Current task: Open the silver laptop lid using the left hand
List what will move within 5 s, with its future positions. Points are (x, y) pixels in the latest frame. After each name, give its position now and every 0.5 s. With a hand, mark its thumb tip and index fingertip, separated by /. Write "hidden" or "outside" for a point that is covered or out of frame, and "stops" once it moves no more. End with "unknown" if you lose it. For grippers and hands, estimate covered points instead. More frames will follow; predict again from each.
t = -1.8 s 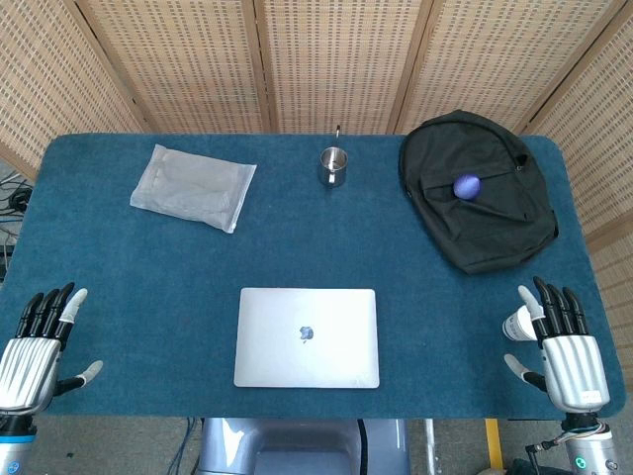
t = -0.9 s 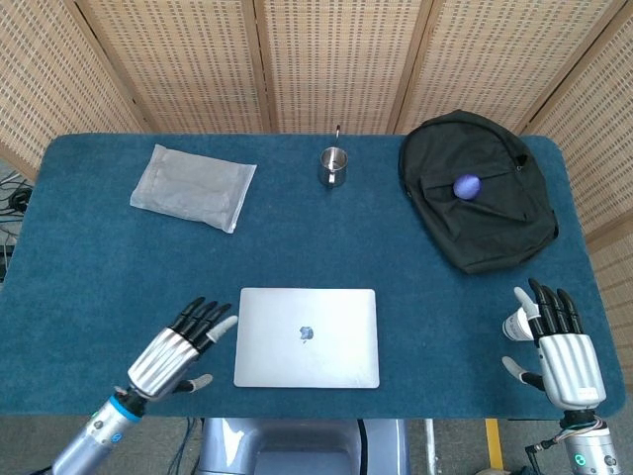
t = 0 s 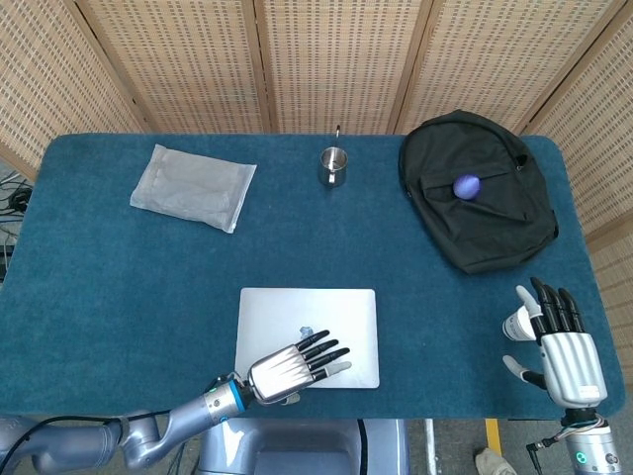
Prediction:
silver laptop: (307, 337) (307, 337) (307, 337) (307, 336) (308, 334) (308, 330) (309, 324) (310, 307) (308, 286) (303, 279) (301, 278)
left robot hand: (298, 398)/(350, 364) (304, 395)/(356, 362) (307, 391)/(357, 359) (309, 389)/(357, 357) (310, 386)/(357, 355) (311, 383)/(356, 351) (312, 375)/(354, 344) (314, 353)/(350, 322) (307, 322)/(337, 283) (295, 308)/(324, 263) (291, 302)/(322, 257)
right robot hand: (504, 357)/(518, 287) (508, 356)/(523, 286) (508, 356)/(525, 285) (508, 356)/(525, 285) (509, 356)/(525, 285) (509, 356)/(525, 285) (509, 356)/(525, 285) (508, 356)/(525, 285) (507, 357)/(523, 285) (486, 363)/(489, 297) (437, 363)/(416, 320)

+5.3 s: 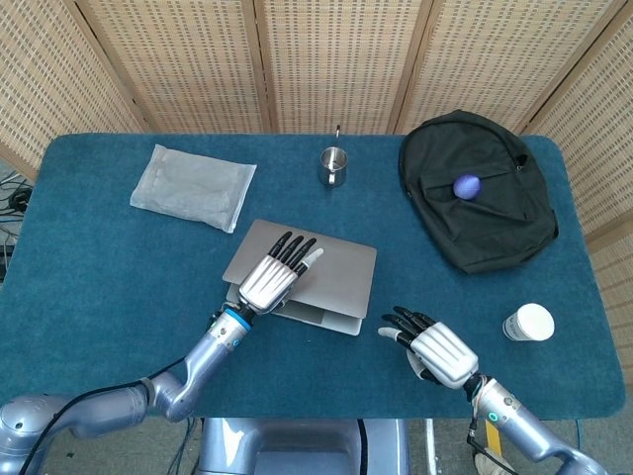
silver laptop: (301, 277) (300, 275) (300, 275) (300, 274) (300, 273) (300, 272) (301, 270) (304, 259) (308, 247) stops
left robot hand: (291, 298)/(322, 250) (288, 292)/(321, 243) (288, 291)/(320, 242) (287, 289)/(318, 238) (288, 280)/(318, 230) (292, 261)/(321, 211) (296, 236)/(321, 186) (302, 213)/(325, 166) (301, 185)/(319, 135) (286, 177)/(300, 127) (275, 188)/(293, 134)
right robot hand: (408, 353)/(380, 331) (386, 354)/(357, 335) (369, 350)/(342, 328) (358, 343)/(333, 321) (355, 342)/(332, 321) (353, 347)/(327, 327) (349, 353)/(322, 332) (348, 353)/(322, 332) (351, 351)/(325, 330) (354, 347)/(329, 326) (360, 340)/(334, 316)

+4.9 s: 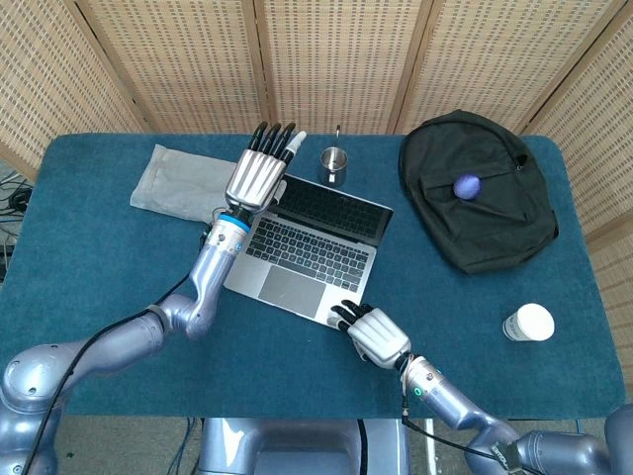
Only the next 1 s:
left robot hand: (285, 183)/(304, 134) (210, 217)/(221, 138) (107, 296)/(75, 223)
right robot hand: (354, 343)/(329, 320) (396, 320)/(367, 289) (482, 334)/(493, 273)

